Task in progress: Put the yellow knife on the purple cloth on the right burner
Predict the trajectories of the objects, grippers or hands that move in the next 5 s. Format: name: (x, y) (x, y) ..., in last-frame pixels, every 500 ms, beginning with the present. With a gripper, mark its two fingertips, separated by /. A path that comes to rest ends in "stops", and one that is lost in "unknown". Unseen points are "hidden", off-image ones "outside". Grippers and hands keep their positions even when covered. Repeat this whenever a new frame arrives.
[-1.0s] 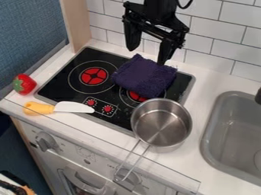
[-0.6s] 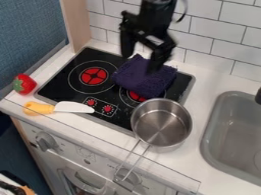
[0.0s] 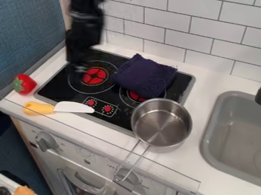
toy knife with yellow handle: (58, 108) (58, 108) (58, 108) (58, 108) (57, 107) (54, 102) (55, 104) (63, 98) (79, 84) (95, 74) (115, 67)
black robot gripper: (80, 66)/(75, 83) (61, 77)/(54, 97) (56, 90)/(48, 109) (54, 97)/(48, 114) (53, 102)/(49, 116) (49, 100)/(47, 111) (49, 102)/(47, 112) (55, 95)/(55, 106) (72, 82)/(75, 92) (88, 72)/(98, 79) (108, 68)/(119, 70)

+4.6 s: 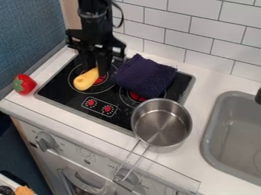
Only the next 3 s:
toy knife with yellow handle: (98, 72) (119, 66) (140, 59) (142, 65) (143, 70) (145, 72) (145, 72)
black robot gripper: (91, 70)/(102, 76) (113, 67)/(124, 68) (134, 64)/(145, 60) (136, 69)/(147, 65) (135, 73)/(149, 68) (130, 74)/(152, 67) (124, 63)/(153, 60)

